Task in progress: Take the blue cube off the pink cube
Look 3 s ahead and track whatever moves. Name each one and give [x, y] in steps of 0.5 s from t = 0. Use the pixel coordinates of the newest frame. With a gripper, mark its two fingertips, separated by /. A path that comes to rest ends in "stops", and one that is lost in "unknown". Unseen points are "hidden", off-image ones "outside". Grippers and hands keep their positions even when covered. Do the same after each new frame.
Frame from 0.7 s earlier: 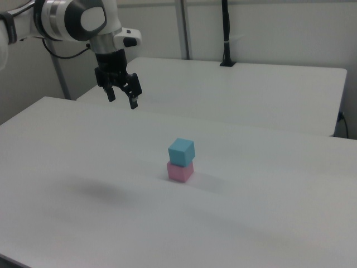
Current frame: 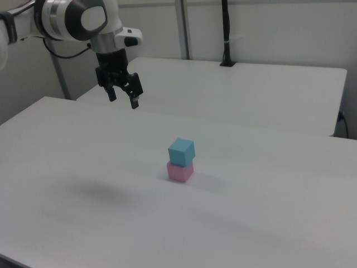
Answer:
blue cube: [181, 152] [181, 152] [181, 152] [179, 151] [177, 149] [149, 152] [130, 154]
gripper: [136, 107]/[115, 101] [143, 113]/[121, 108] [174, 135]/[151, 132] [192, 152]/[170, 150] [185, 152]/[171, 150] [137, 149]/[126, 148] [139, 147]/[121, 145]

